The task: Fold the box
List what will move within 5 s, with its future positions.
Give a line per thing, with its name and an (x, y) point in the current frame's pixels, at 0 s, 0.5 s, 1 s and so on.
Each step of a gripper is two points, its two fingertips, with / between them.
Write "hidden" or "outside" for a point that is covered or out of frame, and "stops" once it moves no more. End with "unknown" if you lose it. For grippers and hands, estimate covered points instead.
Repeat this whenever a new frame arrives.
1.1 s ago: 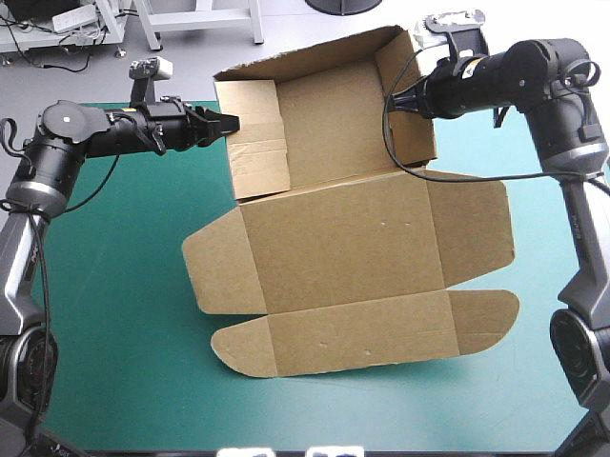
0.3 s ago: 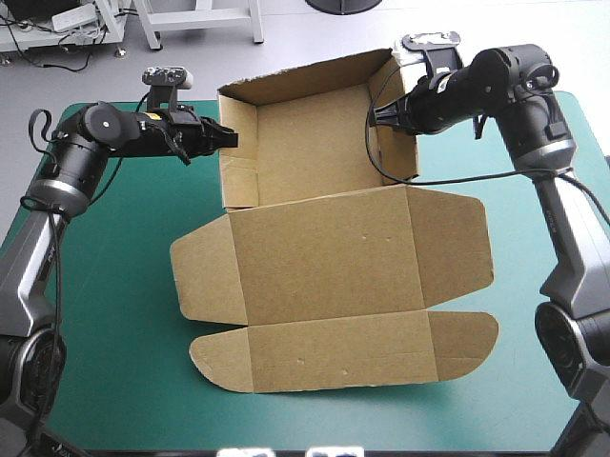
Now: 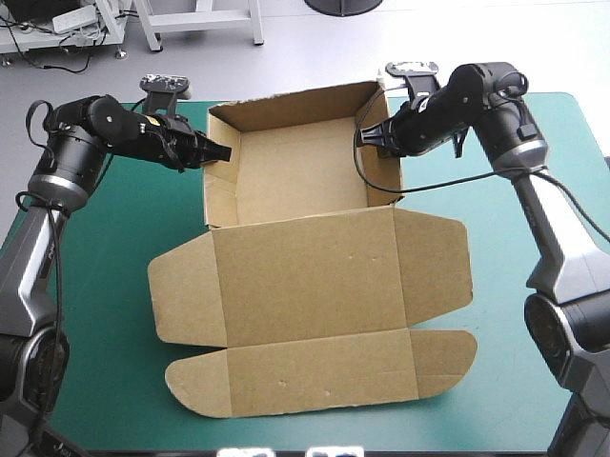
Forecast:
brown cardboard box: (310, 263) (308, 300) (307, 305) (307, 305) (310, 302) (312, 298) (312, 296) (312, 296) (312, 296) (312, 296) (323, 300)
left gripper: (231, 153)/(212, 161) (240, 181)/(219, 198) (245, 181)/(224, 201) (246, 182)/(225, 202) (248, 187)/(230, 206) (249, 177)/(233, 195) (236, 140)/(223, 152) (146, 193)/(136, 152) (123, 306)/(103, 252) (130, 356)/(103, 301) (132, 363)/(104, 307)
right gripper: (356, 138)/(380, 152) (344, 172)/(370, 192) (342, 184)/(369, 204) (344, 189)/(368, 205) (346, 190)/(369, 204) (347, 176)/(370, 188) (360, 142)/(385, 150) (363, 133)/(389, 140) (354, 148)/(381, 158) (345, 166)/(371, 180) (340, 174)/(367, 188)

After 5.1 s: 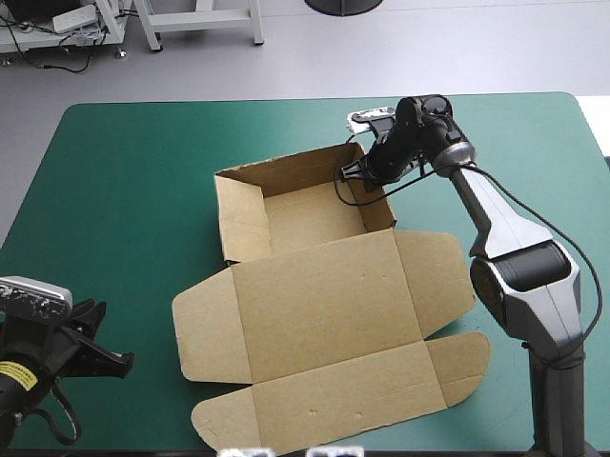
brown cardboard box: (325, 301) (382, 264) (446, 274) (499, 284) (489, 288) (494, 292) (490, 291) stops
left gripper: (132, 363)/(104, 307) (132, 361)/(104, 305) (132, 360)/(103, 303) (132, 360)/(102, 302) (132, 360)/(103, 302) (132, 359)/(103, 301) (132, 359)/(102, 301) (131, 361)/(101, 302) (130, 357)/(100, 297) (130, 352)/(98, 291) (127, 357)/(95, 292)
right gripper: (339, 174)/(367, 189) (382, 127)/(411, 133) (481, 149)/(512, 168) (562, 173)/(595, 203) (550, 194)/(582, 221) (555, 204)/(588, 229) (554, 194)/(582, 224) (555, 181)/(583, 212) (579, 187)/(596, 212) (602, 200)/(608, 217) (553, 328)/(605, 290)

